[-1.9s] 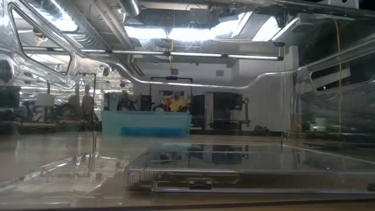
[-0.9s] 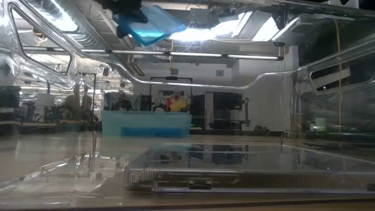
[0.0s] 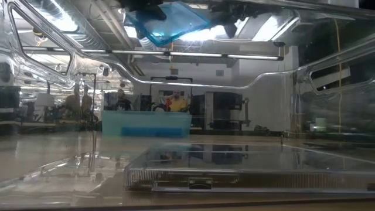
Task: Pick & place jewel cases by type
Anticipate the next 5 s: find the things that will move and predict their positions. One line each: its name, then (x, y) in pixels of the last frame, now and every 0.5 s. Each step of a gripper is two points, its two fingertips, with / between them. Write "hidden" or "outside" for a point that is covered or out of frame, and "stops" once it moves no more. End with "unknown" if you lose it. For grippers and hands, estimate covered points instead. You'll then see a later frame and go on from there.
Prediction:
blue jewel case: (168, 23) (168, 26) (169, 29) (172, 34) (174, 40) (177, 45) (177, 47) (177, 46) (175, 43) (161, 42) (151, 49)
robot's left gripper: (164, 19)/(164, 19) (166, 21)/(166, 20) (165, 21)/(164, 15) (153, 12)/outside (163, 27)/(164, 15) (163, 31)/(165, 22) (168, 24)/(168, 13) (174, 36)/(175, 25) (175, 34)/(175, 32) (168, 30)/(169, 29) (141, 48)/(141, 47)
robot's right gripper: (212, 8)/(209, 20) (197, 16)/(195, 27) (197, 20)/(196, 23) (199, 28)/(199, 31) (200, 30)/(199, 32) (202, 31)/(201, 34) (201, 31)/(200, 34) (201, 31)/(200, 33) (201, 32)/(201, 34) (216, 23)/(215, 28) (229, 18)/(228, 24)

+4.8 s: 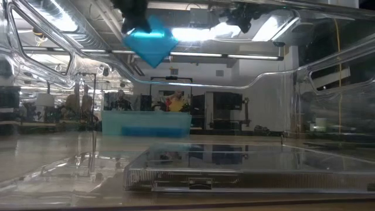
blue jewel case: (151, 41) (152, 61) (152, 81) (153, 101) (153, 107) (153, 113) (152, 119) (148, 126) stops
robot's left gripper: (152, 33)/(152, 33) (142, 63)/(142, 62) (150, 75)/(150, 74) (157, 86)/(157, 85) (157, 90)/(157, 90) (157, 94)/(155, 91) (166, 85)/(164, 84) (146, 89)/(148, 89) (137, 101)/(137, 100) (147, 68)/(147, 68) (153, 36)/(153, 35)
robot's right gripper: (228, 17)/(226, 23) (229, 20)/(228, 26) (228, 22)/(228, 28) (230, 24)/(229, 29) (231, 24)/(230, 30) (231, 24)/(230, 30) (231, 24)/(230, 30) (235, 27)/(234, 32) (257, 48)/(256, 53) (301, 66)/(300, 72) (350, 76)/(351, 80)

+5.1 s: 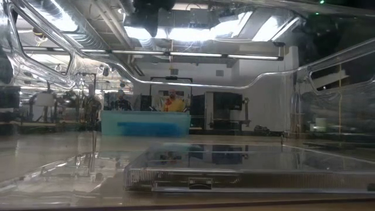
clear plastic bin: (196, 111) (196, 111) (196, 111) (196, 111) (182, 111) (173, 111) stops
clear jewel case: (249, 168) (249, 168) (249, 168) (249, 168) (222, 168) (205, 168) stops
clear jewel case: (274, 143) (274, 143) (274, 143) (274, 143) (274, 143) (274, 143) (274, 143) (274, 143) (273, 143) (268, 142) (261, 141)
robot's left gripper: (154, 37)/(154, 36) (145, 71)/(146, 70) (153, 73)/(153, 72) (156, 72)/(156, 71) (156, 72)/(157, 71) (155, 81)/(155, 80) (195, 98)/(195, 98) (226, 121)/(226, 121) (223, 142)/(223, 142) (219, 137)/(219, 137) (207, 98)/(207, 98)
robot's right gripper: (362, 79)/(362, 81) outside outside outside (346, 154)/(346, 155) (330, 153)/(330, 153) (322, 150)/(322, 150) (322, 150)/(322, 150) (321, 150)/(321, 150) (315, 148)/(315, 148) (314, 149)/(314, 149)

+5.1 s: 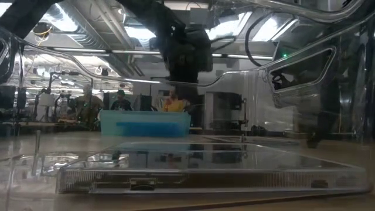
clear jewel case: (260, 141) (255, 141) (251, 141) (250, 141) (249, 140) (249, 136) (248, 126) (248, 117) (251, 111) (248, 110) (243, 111)
robot's left gripper: (198, 103)/(198, 102) (189, 134)/(189, 134) (211, 128)/(218, 116) (204, 143)/(220, 128) (209, 141)/(225, 126) (212, 121)/(227, 107) (221, 102)/(235, 89) (224, 97)/(236, 84) (230, 86)/(241, 73) (239, 98)/(248, 84) (239, 101)/(249, 86)
robot's right gripper: (313, 149)/(313, 149) (299, 145)/(299, 145) (288, 146)/(288, 147) (282, 144)/(282, 145) (280, 145)/(280, 145) (279, 145)/(279, 145) (279, 145)/(279, 145) (278, 145)/(278, 145) (275, 144)/(275, 144) stops

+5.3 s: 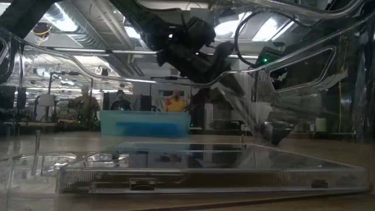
clear jewel case: (241, 111) (235, 109) (227, 84) (220, 35) hidden hidden hidden hidden hidden hidden hidden
robot's left gripper: (236, 104)/(244, 92) (233, 103)/(233, 103) (211, 81)/(211, 80) (194, 6)/(194, 5) outside outside outside outside outside outside outside
robot's right gripper: (274, 143)/(274, 143) (276, 143)/(276, 143) (266, 106)/(266, 107) (257, 52)/(257, 53) outside outside outside outside stops

